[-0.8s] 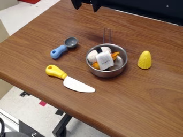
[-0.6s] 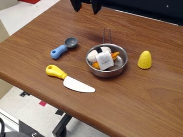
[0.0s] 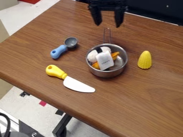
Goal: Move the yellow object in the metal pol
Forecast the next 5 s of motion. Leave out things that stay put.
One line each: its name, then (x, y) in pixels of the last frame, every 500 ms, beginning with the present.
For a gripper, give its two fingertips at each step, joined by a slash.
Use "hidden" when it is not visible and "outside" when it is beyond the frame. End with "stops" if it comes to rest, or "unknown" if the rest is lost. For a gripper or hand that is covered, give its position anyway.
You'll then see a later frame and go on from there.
yellow toy corn: (145, 60) (145, 60) (145, 60) (144, 60) (143, 60) (142, 59) (143, 57) (144, 53) (123, 48) (115, 54) (113, 55)
black robot gripper: (98, 25)/(118, 27) (115, 40)/(135, 44) (131, 46)/(153, 52) (137, 50)/(158, 57) (136, 54)/(154, 60) (135, 57)/(150, 62) (136, 56)/(151, 61) (136, 53)/(151, 57) (116, 48)/(130, 51) (108, 54)/(122, 57) (106, 55)/(120, 58)

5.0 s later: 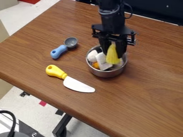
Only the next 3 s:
yellow toy corn: (113, 55) (113, 59) (114, 62) stops
black robot gripper: (106, 55)/(120, 58) (104, 49)/(123, 52) (103, 42)/(125, 45) (100, 36)/(122, 38) (96, 33)/(118, 35) (108, 35)/(130, 38) (122, 50)/(145, 55)

